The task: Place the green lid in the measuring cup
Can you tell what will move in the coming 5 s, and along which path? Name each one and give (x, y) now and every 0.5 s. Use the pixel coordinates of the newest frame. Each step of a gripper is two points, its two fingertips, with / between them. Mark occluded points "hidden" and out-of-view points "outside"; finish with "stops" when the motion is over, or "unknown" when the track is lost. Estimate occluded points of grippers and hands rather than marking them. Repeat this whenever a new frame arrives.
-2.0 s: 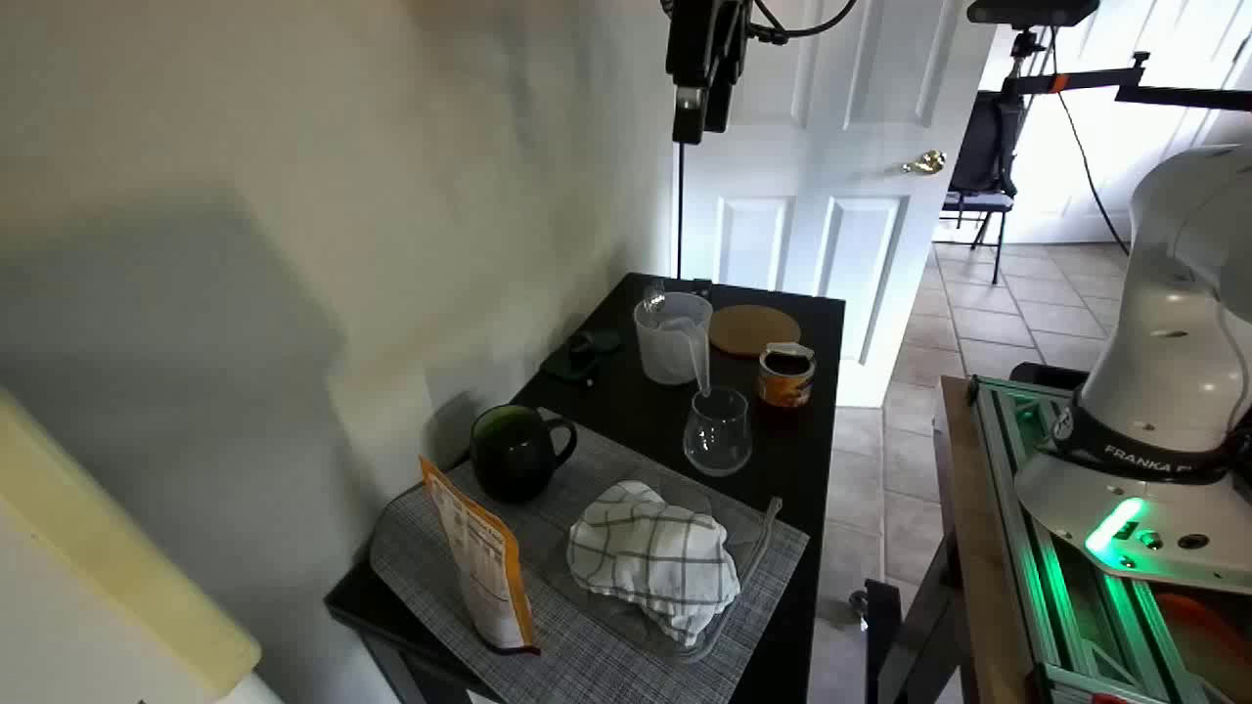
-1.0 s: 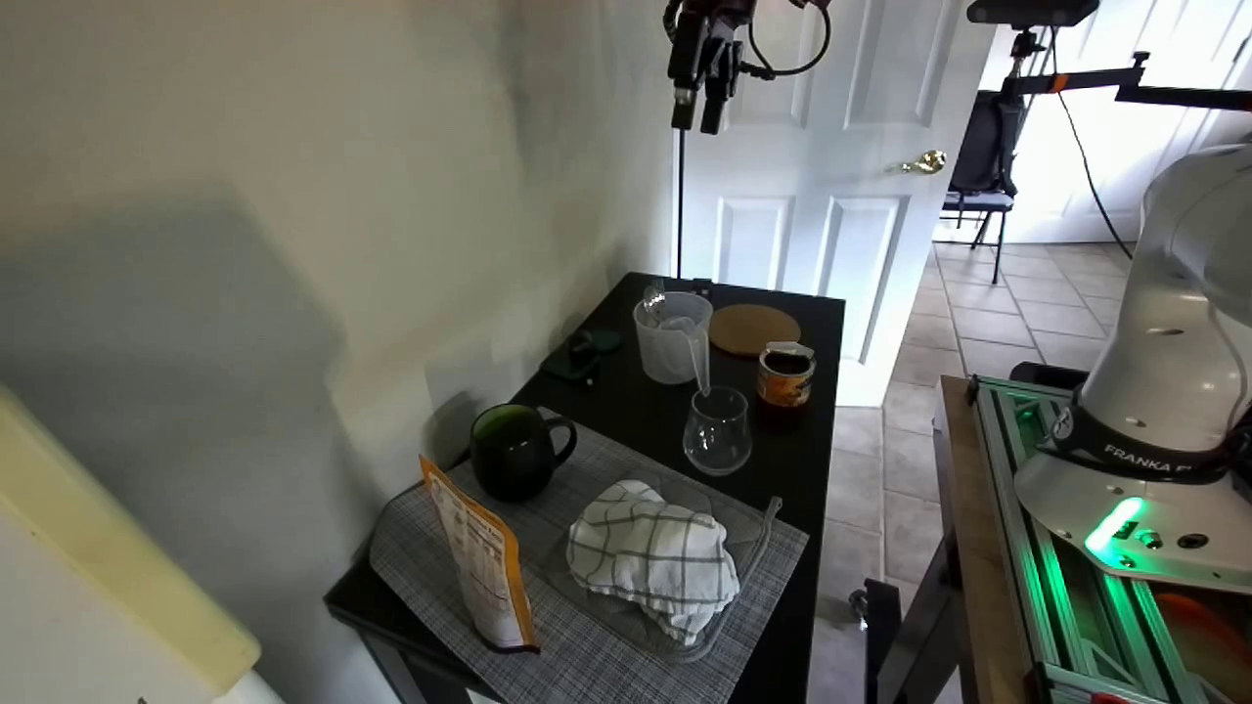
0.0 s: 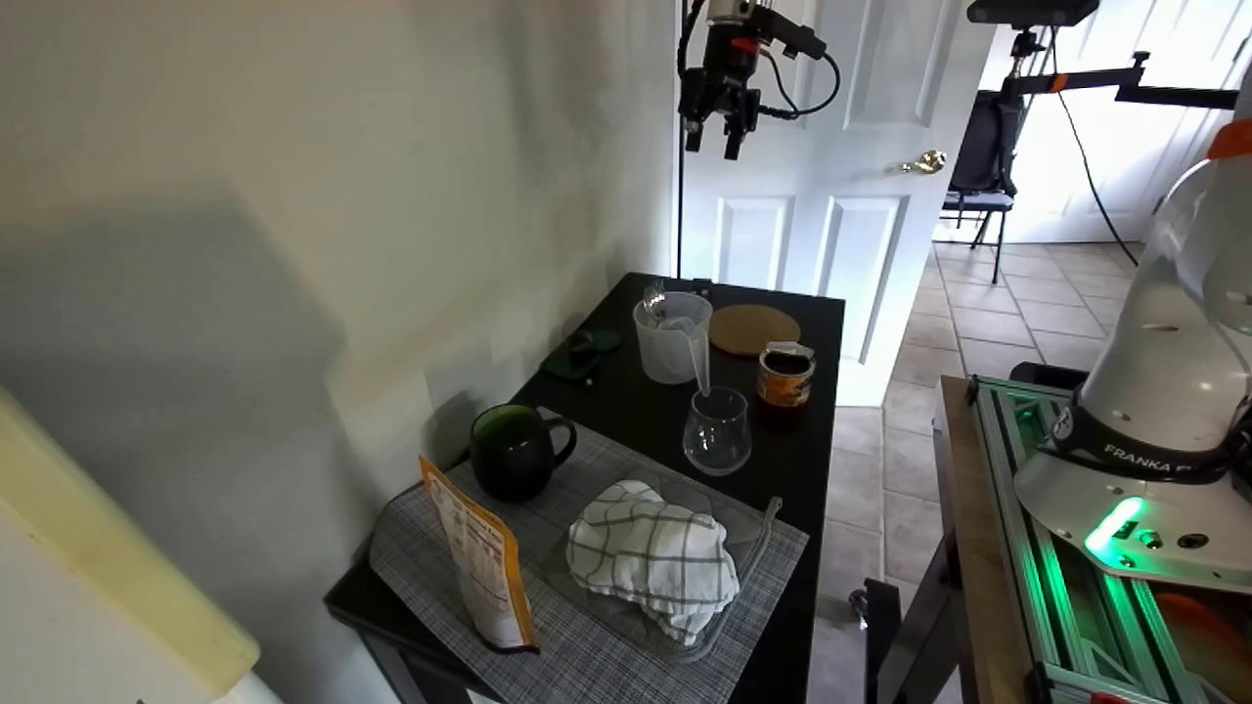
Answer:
gripper: (730, 160)/(695, 154) (713, 213)/(679, 212) (699, 244)/(666, 245) (681, 262)/(652, 265) (652, 301)/(629, 308) (628, 312)/(605, 322) (623, 323)/(610, 329) (626, 324)/(614, 330) (626, 320)/(611, 327) (640, 303)/(617, 310) (637, 306)/(618, 311)

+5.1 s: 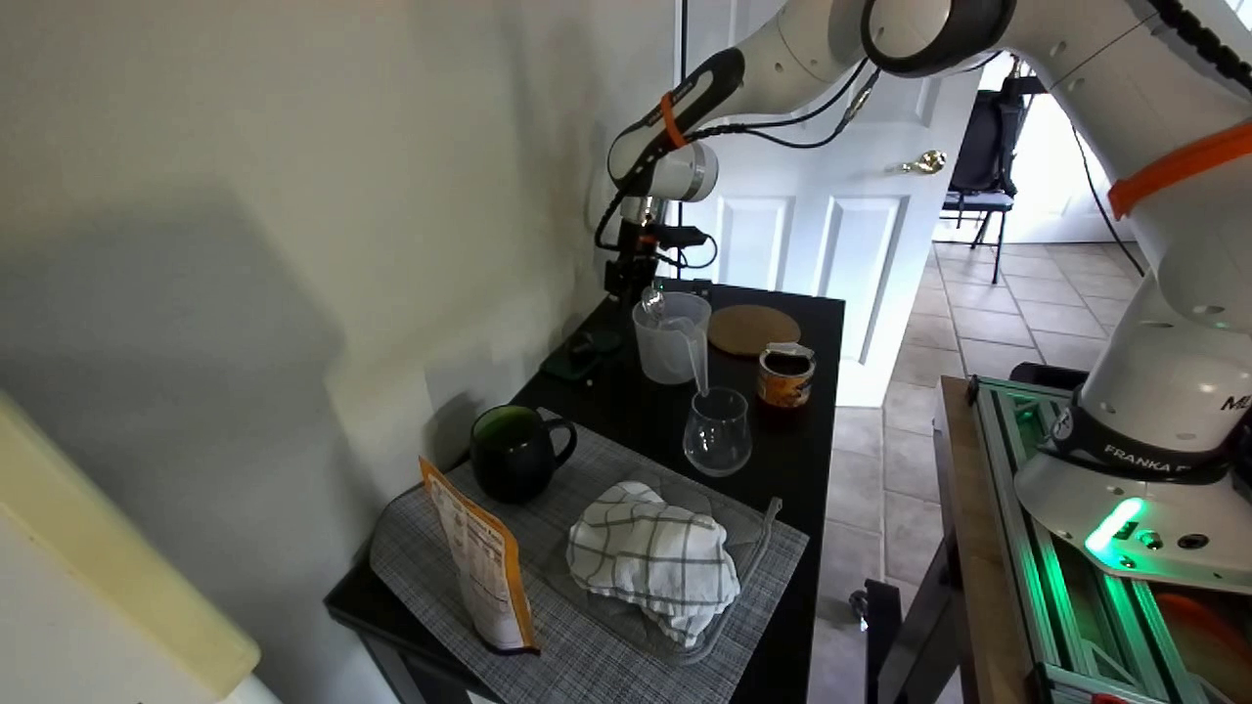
green lid: (599, 342) (599, 342) (600, 339) (612, 325) (642, 295) (667, 272) (683, 261) (699, 249) (698, 268) (692, 285) (677, 297)
gripper: (632, 309)/(616, 314) (619, 326)/(607, 329) (617, 329)/(613, 330) (618, 327)/(617, 328) (639, 288)/(638, 289) (690, 258)/(690, 258) (714, 236)/(714, 237) (715, 228)/(714, 229) (706, 247)/(706, 248) (703, 268)/(703, 269) (690, 277)/(689, 278)

